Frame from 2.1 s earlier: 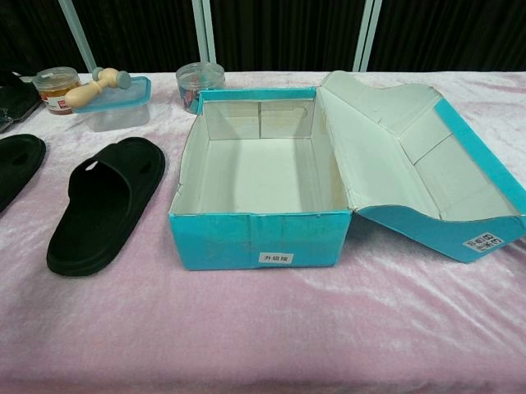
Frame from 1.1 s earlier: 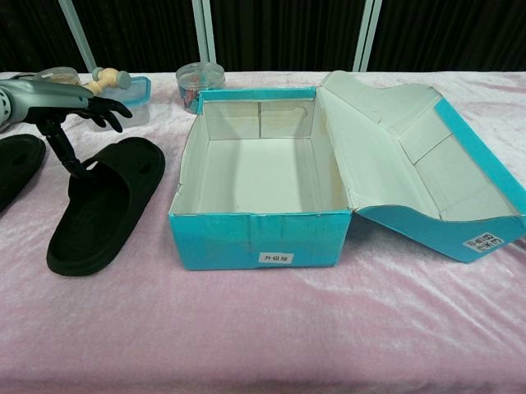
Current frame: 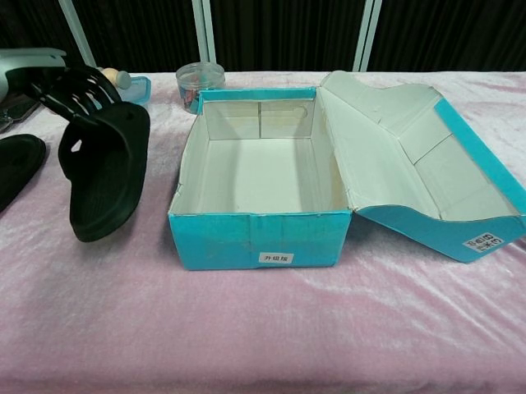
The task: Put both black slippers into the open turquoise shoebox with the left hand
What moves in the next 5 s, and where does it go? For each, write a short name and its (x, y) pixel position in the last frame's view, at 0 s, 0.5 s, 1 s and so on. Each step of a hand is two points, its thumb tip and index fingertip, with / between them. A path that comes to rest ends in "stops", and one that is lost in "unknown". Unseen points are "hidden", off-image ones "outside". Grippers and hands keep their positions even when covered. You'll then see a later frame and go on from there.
black slipper: (105, 167) (119, 67) (250, 60) (325, 97) (313, 105) (311, 132) (321, 155) (331, 178) (332, 173) stops
open turquoise shoebox: (333, 174) (333, 174) (333, 174) (333, 174) (333, 174) (335, 175) (343, 181) (356, 191) stops
left robot hand: (102, 128)/(122, 103) (102, 28)/(123, 0) (224, 10)/(244, 1) (304, 57)/(306, 12) (294, 68)/(297, 24) (296, 100)/(304, 55) (307, 138)/(317, 90) (308, 168)/(320, 112) (289, 154)/(306, 65) (204, 130)/(222, 33) (26, 156)/(0, 74)

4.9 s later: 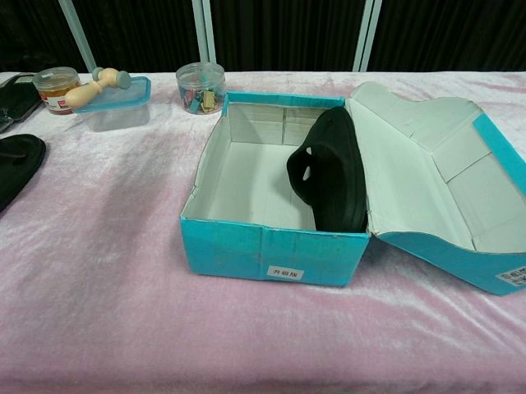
black slipper: (0, 193) (0, 193) (0, 193) (0, 196) (17, 176) (60, 117) (194, 77) (275, 94) (279, 126) (281, 135) (266, 144)
left robot hand: (26, 156)/(0, 74) outside outside outside (11, 155)/(27, 117) (40, 92)/(65, 40) (173, 41)/(187, 5) (255, 67)/(267, 16) (263, 102)/(278, 52) (265, 109)/(284, 56) (248, 128)/(263, 69)

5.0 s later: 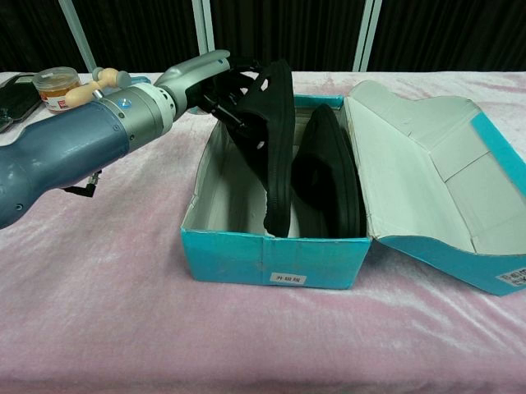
black slipper: (328, 176) (324, 172) (323, 172) (324, 172) (324, 172) (324, 172) (322, 175) (319, 176) (321, 175) (330, 173) (347, 174)
black slipper: (266, 144) (259, 145) (261, 145) (261, 145) (261, 145) (261, 145) (267, 153) (268, 158) (262, 175) (264, 179) (280, 181)
open turquoise shoebox: (353, 191) (350, 187) (350, 187) (350, 187) (350, 187) (350, 187) (350, 189) (350, 189) (352, 189) (359, 188) (372, 192)
left robot hand: (248, 128)/(263, 69) (242, 149)/(261, 77) (249, 154)/(266, 72) (225, 163)/(254, 77) (195, 129)/(224, 26) (213, 148)/(260, 49) (238, 179)/(289, 89) (247, 182)/(293, 94) (239, 201)/(283, 128) (231, 215)/(273, 140) (216, 202)/(263, 108)

